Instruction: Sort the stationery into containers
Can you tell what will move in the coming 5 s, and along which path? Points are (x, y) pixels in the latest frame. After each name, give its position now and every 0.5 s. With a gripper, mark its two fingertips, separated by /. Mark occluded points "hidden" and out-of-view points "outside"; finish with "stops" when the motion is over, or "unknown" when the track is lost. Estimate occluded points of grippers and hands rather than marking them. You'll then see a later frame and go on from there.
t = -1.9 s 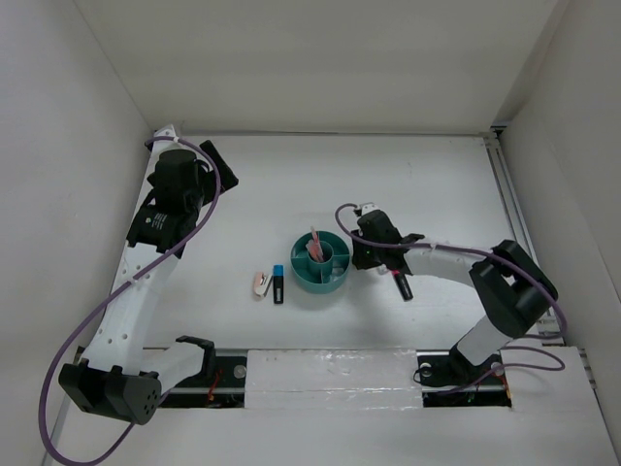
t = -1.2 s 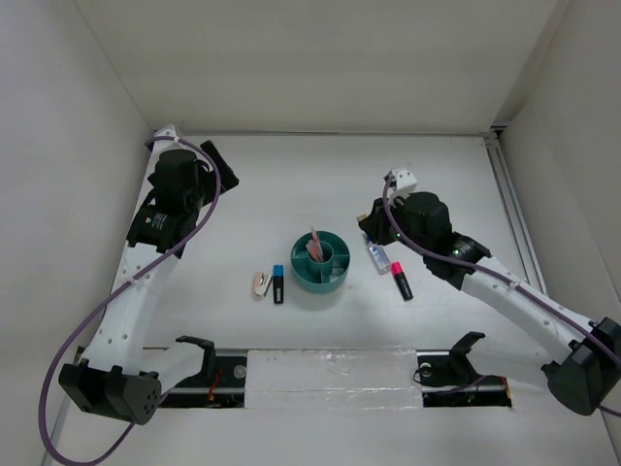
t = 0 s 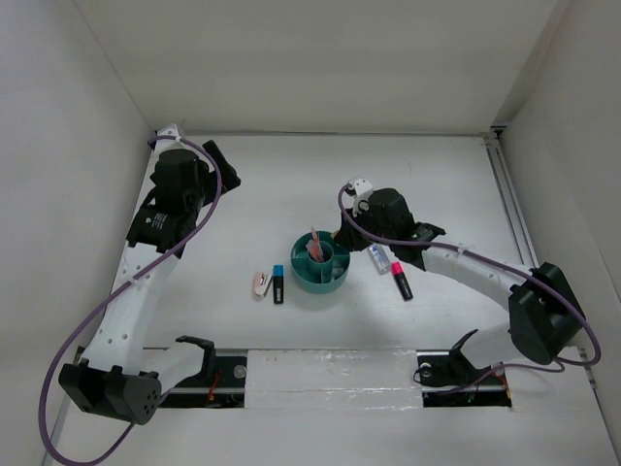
small yellow eraser: (336, 235) (337, 251) stops
pink mini stapler: (262, 283) (262, 283) (262, 283) (262, 283) (262, 283) (262, 283) (258, 285) (254, 287) (253, 285) (250, 277) (254, 210)
robot's left gripper: (197, 187)/(232, 170) (197, 187)/(232, 170) (200, 196)/(234, 178) (241, 252)/(275, 244) (243, 275)/(277, 265) (241, 289)/(273, 277) (245, 289)/(266, 281) (248, 289)/(263, 284) (250, 290)/(259, 287) (245, 277)/(254, 274) (253, 197)/(262, 195)
robot's right gripper: (335, 239)/(340, 236) (331, 242)/(342, 235) (335, 235)/(349, 227) (345, 239)/(361, 226) (345, 249)/(361, 234) (342, 258)/(357, 240) (344, 258)/(359, 241) (344, 259)/(360, 241) (345, 260)/(360, 242) (344, 263)/(358, 244) (329, 262)/(341, 244)

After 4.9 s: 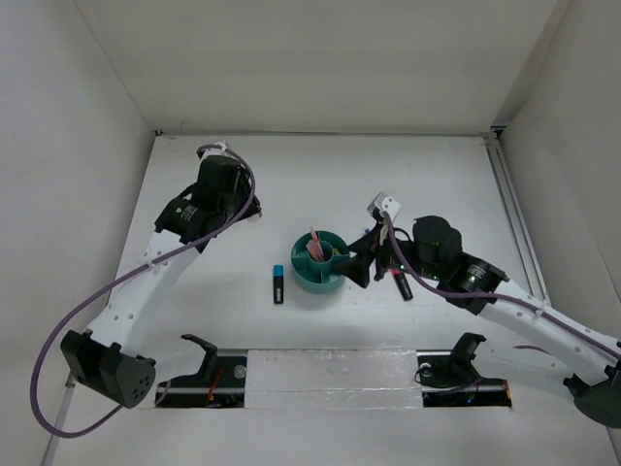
pink mini stapler: (251, 210) (262, 210) (273, 214) (276, 219) (278, 224) (278, 229) (276, 234) (270, 238) (260, 219) (257, 205) (260, 205)
robot's left gripper: (247, 206)/(256, 203) (266, 189)/(275, 191) (270, 206)/(278, 210) (277, 213)/(284, 218) (279, 215)/(286, 221) (279, 219)/(286, 225) (276, 225)/(283, 230) (269, 228)/(276, 234) (258, 214)/(267, 218) (251, 192)/(260, 194) (257, 200)/(265, 201)
robot's right gripper: (334, 267)/(347, 248) (300, 234)/(312, 222) (286, 206)/(301, 200) (277, 186)/(294, 182) (270, 211)/(286, 202) (270, 217)/(287, 207) (265, 223)/(274, 217) (260, 229)/(275, 219) (267, 244)/(281, 234) (271, 260)/(284, 247) (253, 232)/(269, 218)

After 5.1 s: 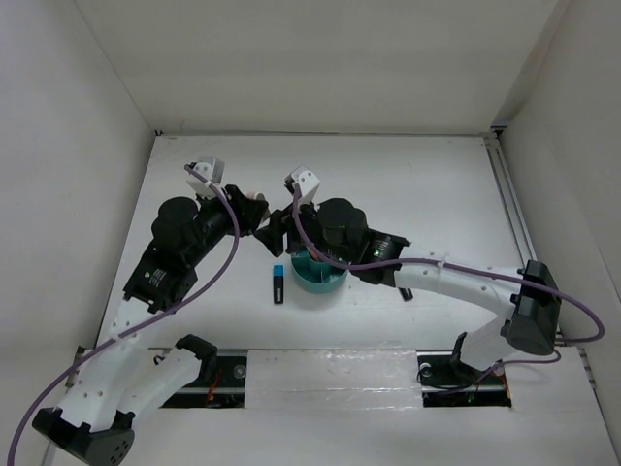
pink mini stapler: (260, 206) (268, 211) (269, 216) (275, 223) (281, 220) (276, 233) (271, 243) (275, 249) (281, 257) hidden hidden
robot's left gripper: (256, 200)/(265, 201) (259, 202)/(267, 202) (263, 213)/(271, 210) (272, 220)/(280, 215) (276, 215)/(284, 215) (275, 241)/(282, 248) (272, 237)/(279, 244) (282, 242)/(289, 249) (281, 247)/(288, 255) stops
robot's right gripper: (254, 231)/(270, 217) (297, 223)/(315, 211) (368, 217)/(389, 206) (370, 221)/(391, 212) (345, 222)/(366, 209) (292, 227)/(307, 214) (276, 231)/(292, 219) (274, 245)/(288, 233) (270, 251)/(280, 242) stops

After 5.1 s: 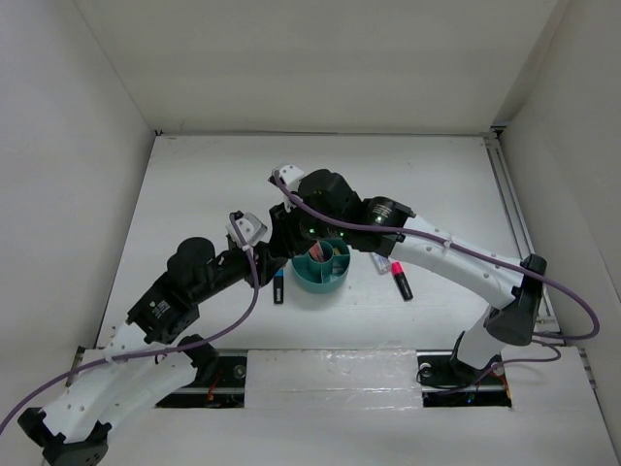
pink mini stapler: hidden hidden hidden hidden (281, 252) (282, 250) (291, 227) (294, 218) (294, 233) hidden hidden
robot's left gripper: (277, 247)/(285, 254) (278, 246)/(286, 254) (277, 244)/(287, 254) (277, 242)/(288, 252) (267, 233)/(296, 258) (267, 233)/(296, 260) (253, 229)/(285, 251) (166, 244)/(201, 224) (166, 245)/(202, 224) (170, 242)/(206, 223) (171, 241)/(209, 223)
robot's right gripper: (270, 250)/(276, 244) (271, 249)/(277, 244) (270, 247)/(277, 242) (270, 244)/(276, 239) (269, 249)/(275, 243) (271, 244)/(278, 239) (282, 215)/(290, 212) (289, 203)/(297, 202) (293, 217)/(302, 217) (297, 222)/(305, 223) (297, 227)/(305, 227)

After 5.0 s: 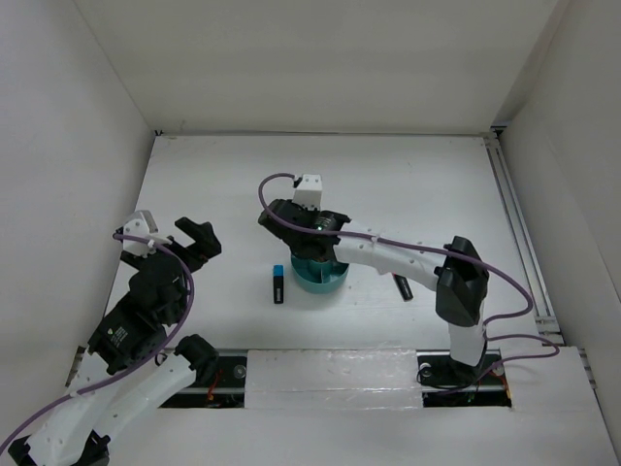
robot's left gripper: (171, 241)/(208, 223) (173, 241)/(210, 223) (173, 241)/(210, 223) (173, 243)/(208, 223) (197, 235)/(232, 219) (240, 246)/(276, 235) (245, 272)/(278, 261) (247, 279)/(278, 268) (249, 279)/(278, 270) stops
robot's right gripper: (297, 226)/(305, 226) (298, 228)/(307, 229) (291, 228)/(312, 229) (281, 221)/(306, 221) (304, 215)/(342, 207) (371, 219)/(407, 212) (367, 232)/(403, 221) stops

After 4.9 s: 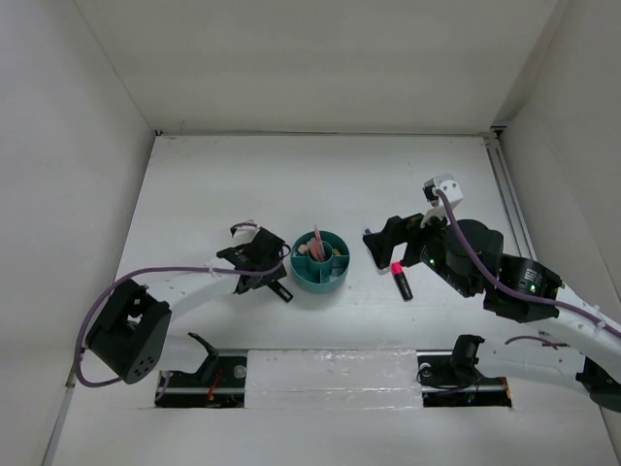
black highlighter with blue cap: (276, 285) (276, 285) (276, 285) (275, 285) (270, 283) (267, 269) (269, 242) (284, 241) (293, 248) stops
robot's left gripper: (250, 282)/(275, 272) (257, 279)/(271, 273) (260, 278)/(270, 273) (266, 276)/(272, 273) (264, 276)/(269, 273) (256, 257)/(263, 255) (254, 226)/(260, 224) (275, 225)/(281, 224) (277, 235)/(283, 233) (275, 239)/(280, 236) (281, 239)/(286, 236)
robot's right gripper: (365, 234)/(400, 222) (368, 235)/(403, 222) (372, 234)/(406, 221) (373, 234)/(407, 221) (377, 234)/(411, 220) (378, 233)/(412, 220) (373, 233)/(408, 220) (372, 233)/(406, 221) (372, 232)/(406, 221) (377, 232)/(411, 221) (379, 234)/(413, 223)

